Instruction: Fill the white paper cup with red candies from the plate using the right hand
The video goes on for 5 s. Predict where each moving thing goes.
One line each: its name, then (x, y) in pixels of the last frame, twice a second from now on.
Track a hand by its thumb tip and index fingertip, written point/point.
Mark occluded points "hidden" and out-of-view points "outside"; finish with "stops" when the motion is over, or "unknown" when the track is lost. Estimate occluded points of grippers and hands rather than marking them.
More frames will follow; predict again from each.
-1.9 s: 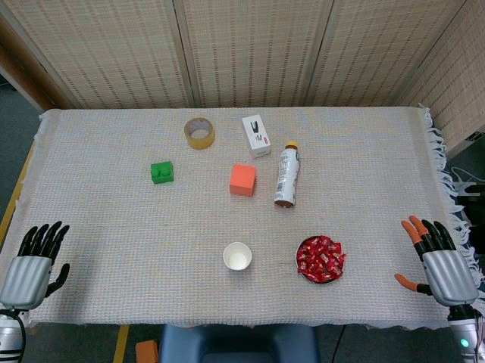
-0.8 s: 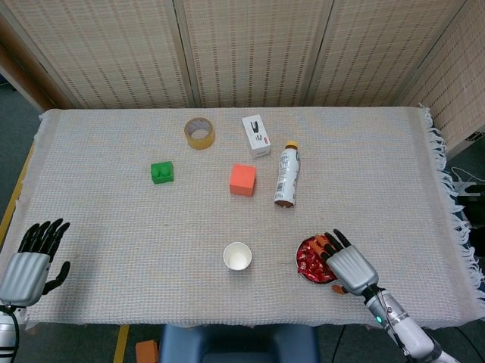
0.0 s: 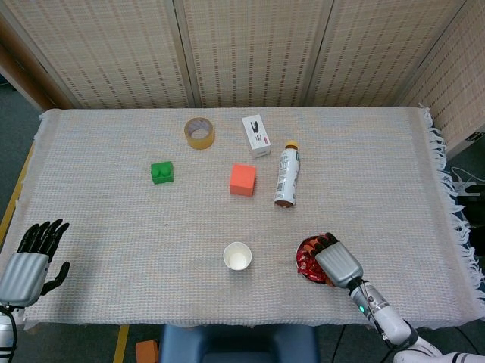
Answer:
red wrapped candy: (311, 256) (310, 260) (306, 263) (302, 264) (301, 263) (300, 261) (300, 258) (291, 257) (262, 258) (236, 260) hidden
right robot hand: (325, 278)/(305, 247) (323, 275)/(310, 249) (321, 273)/(311, 252) (319, 271)/(312, 254) (318, 270)/(312, 256) (318, 268)/(311, 254) (316, 264)/(309, 249) (302, 256)/(292, 239) (267, 252)/(254, 232) (236, 253)/(225, 234) (230, 257)/(222, 240)

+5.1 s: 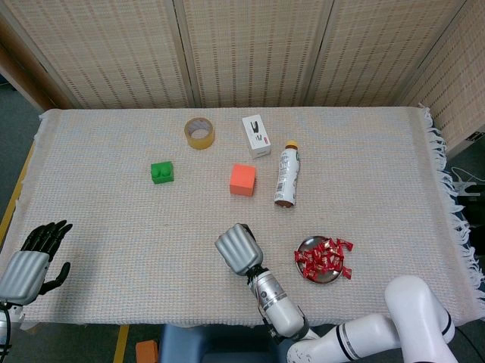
red wrapped candy: hidden hidden (262, 262) hidden hidden hidden hidden hidden (249, 277) stops
right robot hand: (230, 258)/(221, 241) (228, 259)/(221, 243) (228, 259)/(219, 241) (228, 260)/(217, 240) (228, 262)/(217, 243) (235, 265)/(224, 246) (232, 265)/(219, 244) (231, 265)/(206, 231) (249, 261)/(223, 220) (270, 259)/(259, 237) (263, 262)/(255, 245)

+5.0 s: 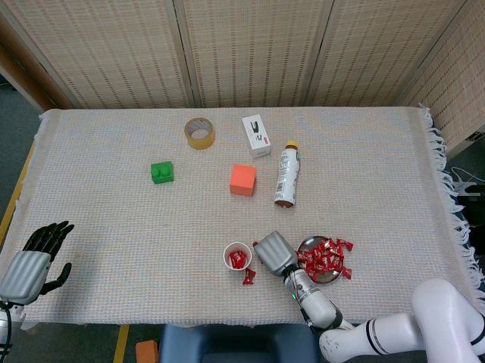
red wrapped candy: (266, 257) hidden (258, 247) (236, 255) (233, 256) (234, 256) (234, 256) (234, 256) (232, 254) stops
right robot hand: (263, 262)/(255, 245) (262, 260)/(255, 247) (260, 250)/(249, 231) (239, 262)/(227, 241) (265, 265)/(251, 240) (279, 286)/(264, 263) (268, 296)/(251, 273) (263, 295)/(246, 273) (259, 295)/(242, 273) (254, 293)/(238, 271) (254, 289)/(246, 278)

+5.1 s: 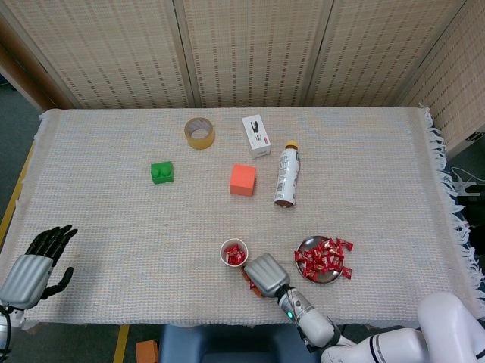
red wrapped candy: (254, 284) (256, 284) (249, 275) (235, 259) (234, 255) stops
left robot hand: (71, 268)/(77, 230) (72, 268)/(77, 230) (72, 267)/(78, 229) (72, 266)/(78, 229) (70, 267)/(77, 229) (77, 269)/(84, 232) stops
right robot hand: (254, 288)/(247, 279) (256, 289)/(250, 281) (247, 281)/(242, 273) (244, 262)/(235, 245) (272, 249)/(256, 215) (340, 266)/(332, 242) (357, 281)/(351, 259) (345, 278)/(341, 264) (344, 277)/(345, 270) (347, 275)/(346, 266) (349, 276)/(345, 262)

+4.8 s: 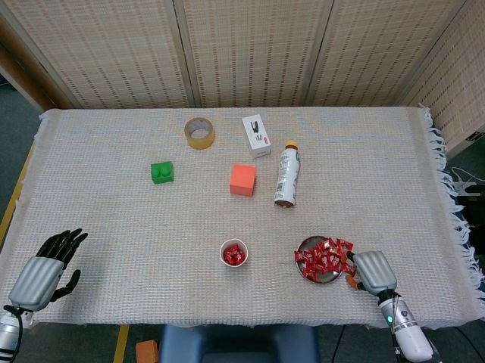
red wrapped candy: (349, 269) (352, 270) (353, 273) (338, 271) (263, 264) (229, 258) (232, 255) stops
right robot hand: (348, 277)/(343, 261) (350, 275)/(348, 264) (351, 277)/(350, 269) (334, 275)/(336, 268) (262, 269)/(260, 260) (228, 262)/(227, 254) (230, 258)/(230, 252) (235, 258)/(235, 251) (234, 259)/(230, 246) (235, 259)/(217, 219) (256, 253)/(237, 209)

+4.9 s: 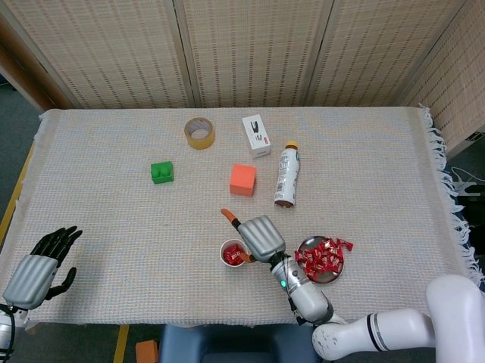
red wrapped candy: (345, 244) hidden (345, 244) (344, 244) (344, 244) (344, 237) (302, 239) (233, 253) stops
left robot hand: (74, 268)/(82, 231) (80, 269)/(89, 233) stops
right robot hand: (241, 255)/(222, 210) (314, 247)/(295, 206) (358, 254)/(344, 228) (347, 253)/(336, 234) (347, 250)/(339, 235) (345, 242)/(340, 231) (304, 243)/(298, 233) (238, 259)/(227, 244) (234, 259)/(223, 243) (239, 258)/(224, 233) (271, 256)/(253, 226)

